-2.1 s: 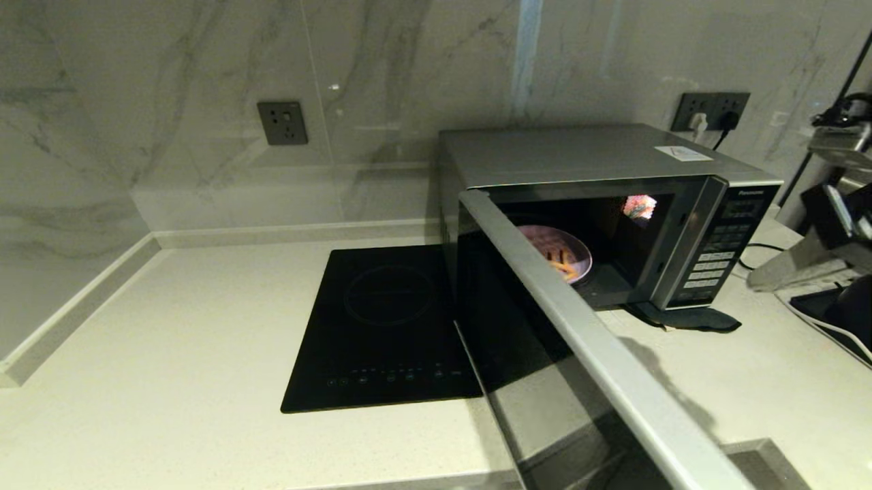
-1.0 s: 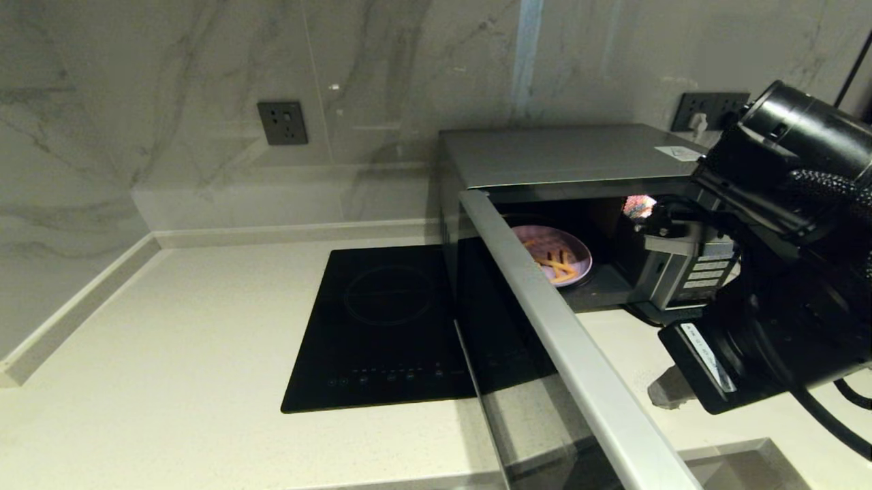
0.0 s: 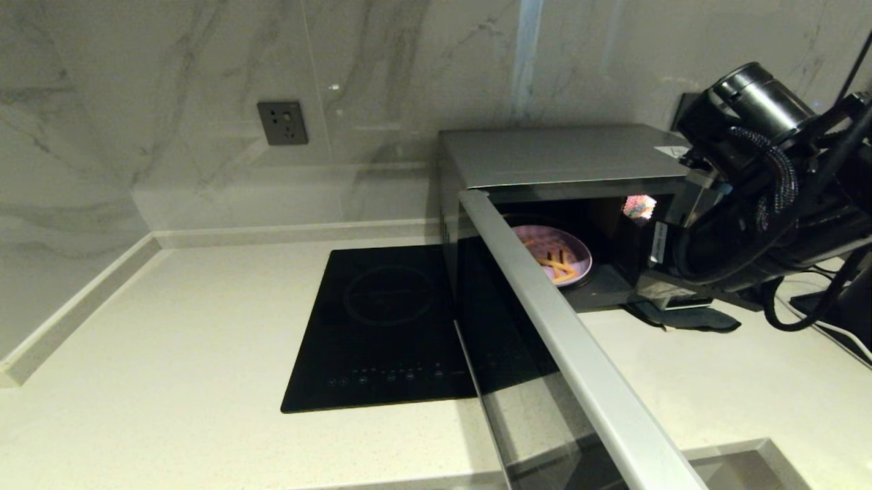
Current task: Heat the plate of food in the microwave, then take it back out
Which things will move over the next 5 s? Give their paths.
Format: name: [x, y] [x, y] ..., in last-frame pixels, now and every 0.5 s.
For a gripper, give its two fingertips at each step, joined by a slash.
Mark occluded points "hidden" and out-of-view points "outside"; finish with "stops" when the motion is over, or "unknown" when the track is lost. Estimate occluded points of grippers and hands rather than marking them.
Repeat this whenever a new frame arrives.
robot's right gripper: [633, 293]/[635, 294] [607, 258]/[608, 259] [595, 254]/[600, 259] [575, 254]/[605, 282] [569, 265]/[604, 298] [561, 270]/[596, 304] [556, 279]/[592, 313] [557, 281]/[594, 315] [562, 278]/[600, 313] [567, 280]/[606, 315] [571, 281]/[611, 315]

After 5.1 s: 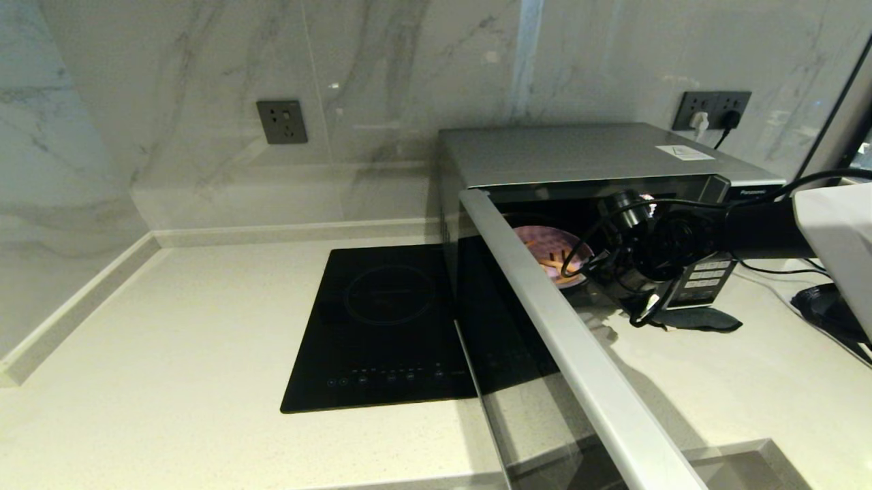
purple plate of food: [545, 257] [549, 257] [550, 257] [548, 257] [548, 258] [548, 259] [547, 262] [549, 259] [560, 258] [584, 261] [634, 276]
robot's right gripper: [571, 280]/[611, 315] [572, 283]/[614, 319] [574, 280]/[616, 316] [557, 276]/[594, 312] [558, 282]/[589, 312] [570, 290]/[571, 292] [570, 288]/[571, 289] [576, 283]/[578, 284] [587, 284]/[589, 285] [622, 285]/[623, 287] [686, 308]/[688, 309]

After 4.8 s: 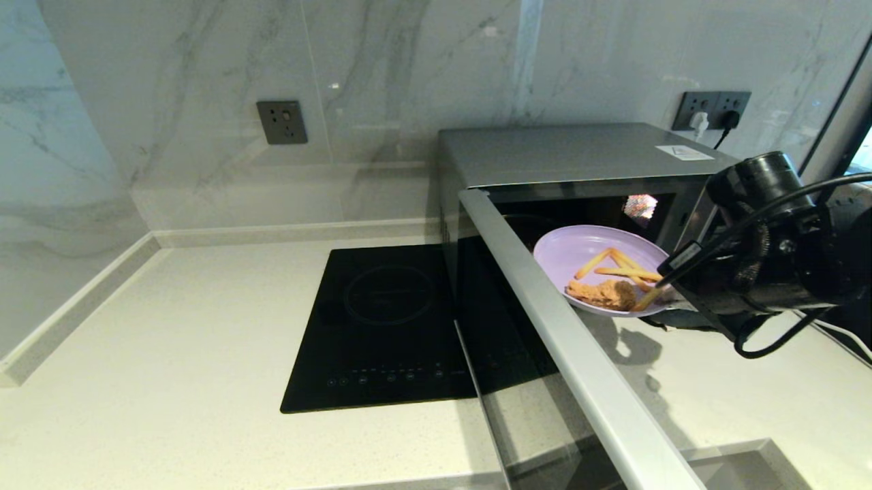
purple plate of food: [606, 271] [675, 284] [785, 288] [806, 299] [813, 311] [819, 323] [818, 334] [818, 345] [814, 351] stops
robot's right gripper: [655, 299]/[657, 300] [741, 317]/[744, 319] [866, 325]/[868, 327] outside outside [861, 359]/[863, 361] [859, 376]/[860, 378] [858, 386]/[859, 388] [849, 368]/outside [866, 328]/outside outside

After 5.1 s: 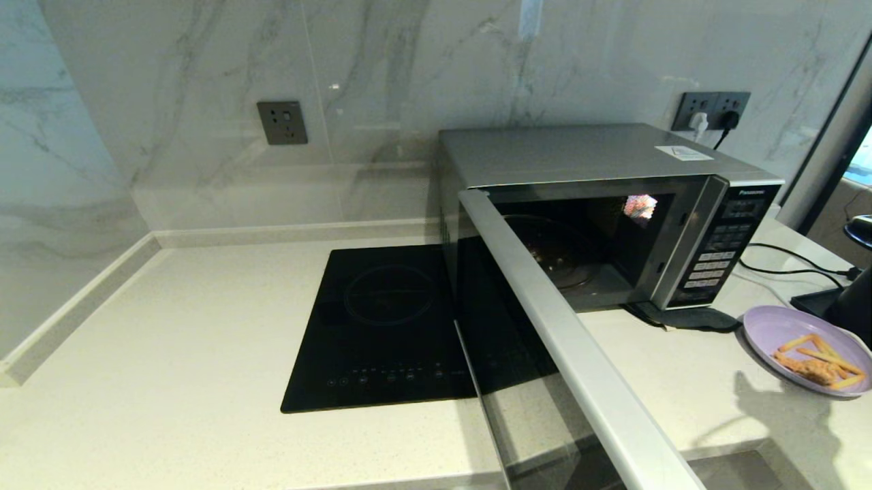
silver and black microwave door: [540, 376] [540, 376] [540, 376] [540, 376] [540, 376] [540, 376] [540, 376] [551, 374] [585, 368] [621, 350] [627, 320]
robot's right gripper: outside [871, 316]/outside outside [807, 146]/[808, 148] [680, 146]/[680, 152] [565, 406]/[568, 408] [485, 458]/[489, 459] [504, 414]/[507, 414] [564, 371]/[567, 371] [612, 332]/[614, 332] [657, 286]/[660, 287]

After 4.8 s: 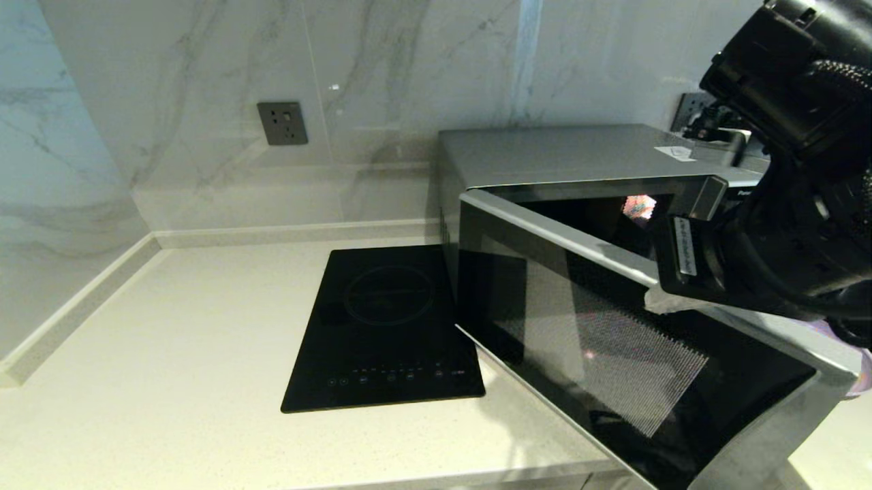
silver and black microwave door: [632, 335] [618, 297] [603, 266] [589, 257] stops
robot's right gripper: [641, 307]/[644, 307] [678, 256]/[681, 256] [669, 220]/[670, 221] [649, 198]/[650, 199] [654, 199]/[655, 200] [706, 234]/[707, 235] [851, 293]/[853, 294] outside stops

